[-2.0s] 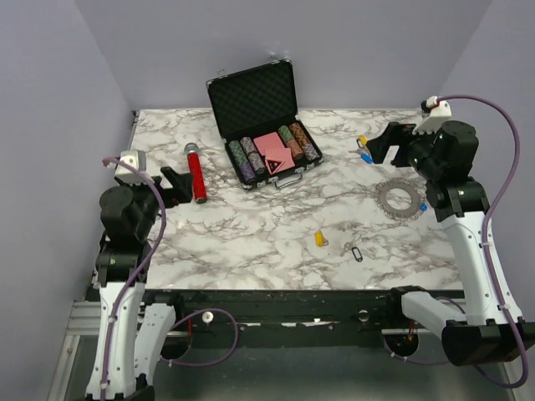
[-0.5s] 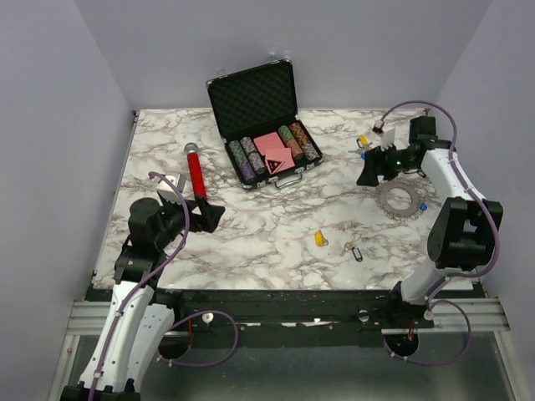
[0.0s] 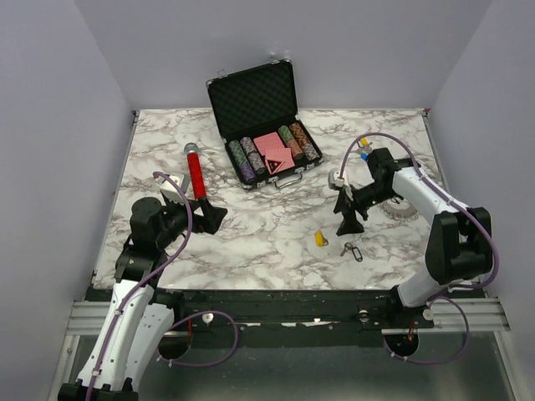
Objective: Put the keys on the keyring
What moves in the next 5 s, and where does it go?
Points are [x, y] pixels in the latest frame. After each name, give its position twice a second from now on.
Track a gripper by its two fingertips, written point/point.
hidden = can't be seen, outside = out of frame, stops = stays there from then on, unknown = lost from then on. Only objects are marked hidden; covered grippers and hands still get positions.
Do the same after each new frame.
key with yellow tag: [321, 239] [321, 239] [321, 239] [321, 239] [321, 241] [318, 242] [316, 236] [315, 236] [315, 237] [312, 233] [300, 218]
robot's left gripper: [203, 202]/[227, 209] [204, 202]/[227, 209] [204, 202]/[228, 210] [204, 202]/[228, 210] [205, 202]/[228, 210] [214, 203]/[235, 214] [217, 203]/[237, 215] [217, 203]/[238, 216] [217, 203]/[238, 216] [219, 204]/[239, 217] [262, 220]/[269, 239]
robot's right gripper: [337, 233]/[334, 213] [325, 245]/[320, 233] [323, 244]/[320, 237] [322, 242]/[321, 239] [322, 243]/[322, 243] [319, 241]/[319, 241] [320, 235]/[320, 235] [320, 238]/[320, 238] [320, 239]/[320, 238] [319, 240]/[319, 240] [303, 209]/[303, 209]

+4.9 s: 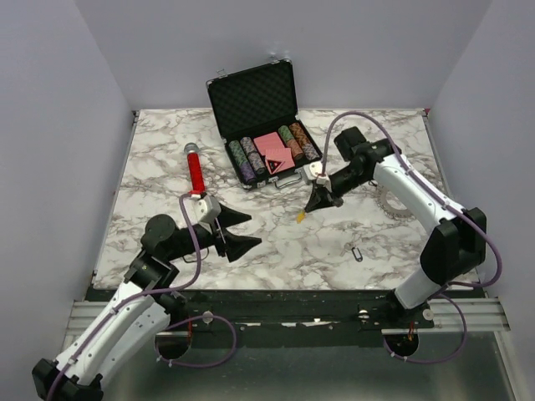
key with yellow tag: [301, 216] [297, 228] [295, 233] [295, 235] [297, 237] [296, 237] [297, 238] [297, 239] [311, 229] [325, 218] [358, 209]
robot's left gripper: [251, 216]/[261, 237] [281, 228]/[285, 240] [289, 227]/[291, 234] [290, 229]/[292, 235] [293, 230]/[295, 235] [295, 233]/[296, 236] [295, 234]/[296, 237] [296, 235]/[296, 235] [296, 236]/[296, 236] [254, 207]/[272, 233] [237, 212]/[258, 237]
robot's right gripper: [306, 211]/[306, 211] [299, 219]/[299, 219] [297, 228]/[297, 228] [297, 228]/[297, 228] [297, 229]/[297, 229] [297, 230]/[297, 230] [297, 231]/[297, 231] [297, 231]/[297, 231] [298, 233]/[298, 233] [320, 214]/[320, 214] [360, 206]/[360, 206]

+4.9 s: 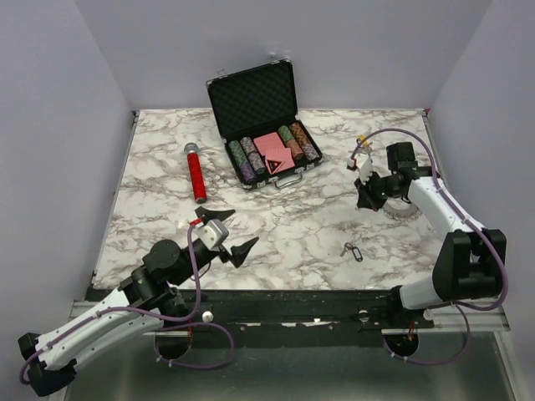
key with yellow tag: [359, 209] [345, 207] [335, 206] [355, 212] [355, 213] [346, 211] stops
robot's left gripper: [237, 211]/[258, 236] [228, 217]/[249, 242] [225, 219]/[246, 245] [225, 220]/[245, 245] [225, 221]/[246, 247] [226, 221]/[247, 247] [227, 222]/[247, 248] [227, 222]/[247, 248] [226, 221]/[246, 248] [225, 221]/[245, 247] [219, 217]/[241, 240]
robot's right gripper: [359, 205]/[359, 205] [346, 207]/[346, 207] [340, 200]/[340, 200] [370, 199]/[370, 199] [356, 207]/[356, 207] [340, 203]/[340, 203] [338, 205]/[338, 203] [339, 198]/[343, 193] [383, 178]/[392, 176] [383, 175]/[392, 174] [386, 169]/[398, 170]

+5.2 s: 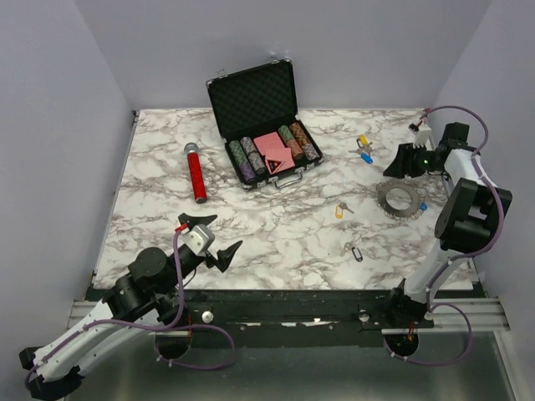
robot's right gripper: [385, 174]/[396, 172] [377, 187]/[382, 185] [378, 191]/[382, 190] [377, 193]/[381, 192] [375, 197]/[379, 195] [377, 193]/[384, 188] [382, 204]/[382, 191] [380, 210]/[378, 199] [381, 208]/[380, 202] [380, 206]/[379, 199] [377, 202]/[381, 197]

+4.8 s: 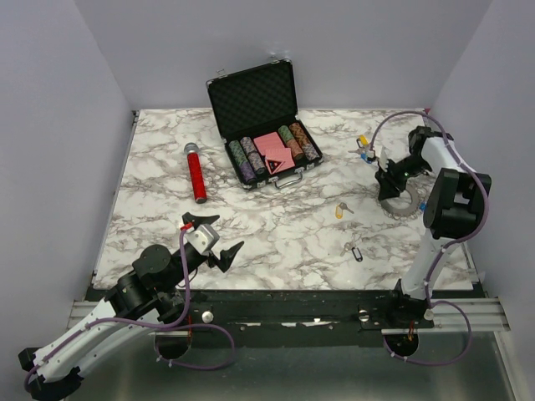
large metal keyring with blue tag: [400, 199] [400, 199] [400, 200] [400, 200] [400, 199] [377, 186] [351, 183] [315, 218] [286, 246] [290, 248] [299, 248]
robot's left gripper: [221, 217]/[243, 241] [222, 218]/[244, 242] [222, 218]/[244, 242] [222, 218]/[244, 242] [222, 218]/[243, 242] [223, 218]/[244, 242] [241, 205]/[259, 237] [251, 223]/[264, 255] [270, 219]/[280, 242] [282, 229]/[285, 238] [287, 232]/[290, 239]
robot's right gripper: [379, 199]/[381, 193] [373, 208]/[380, 204] [377, 204]/[384, 200] [380, 205]/[385, 202] [382, 207]/[382, 207] [395, 169]/[395, 169] [345, 170]/[345, 170] [311, 213]/[311, 213] [293, 235]/[293, 235] stops

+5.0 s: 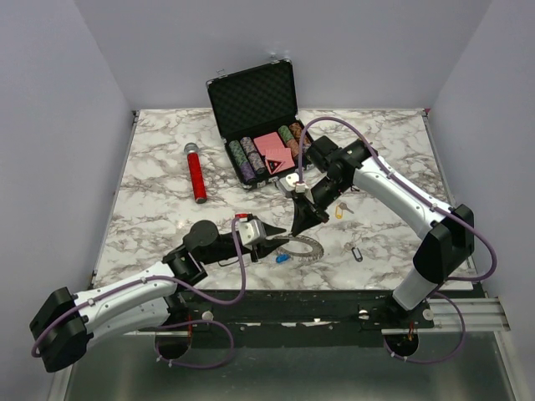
large metal keyring with blue tag: [299, 248] [297, 250] [294, 252] [291, 254] [286, 253] [283, 250] [280, 248] [281, 248] [281, 248] [286, 239] [289, 241]
robot's left gripper: [287, 232]/[290, 239] [289, 233]/[291, 238] [292, 234]/[293, 237] [292, 235]/[292, 235] [282, 238]/[282, 238] [280, 235]/[280, 235] [279, 231]/[279, 231] [280, 231]/[280, 231] [276, 230]/[278, 232] [265, 217]/[276, 241] [275, 217]/[287, 242]

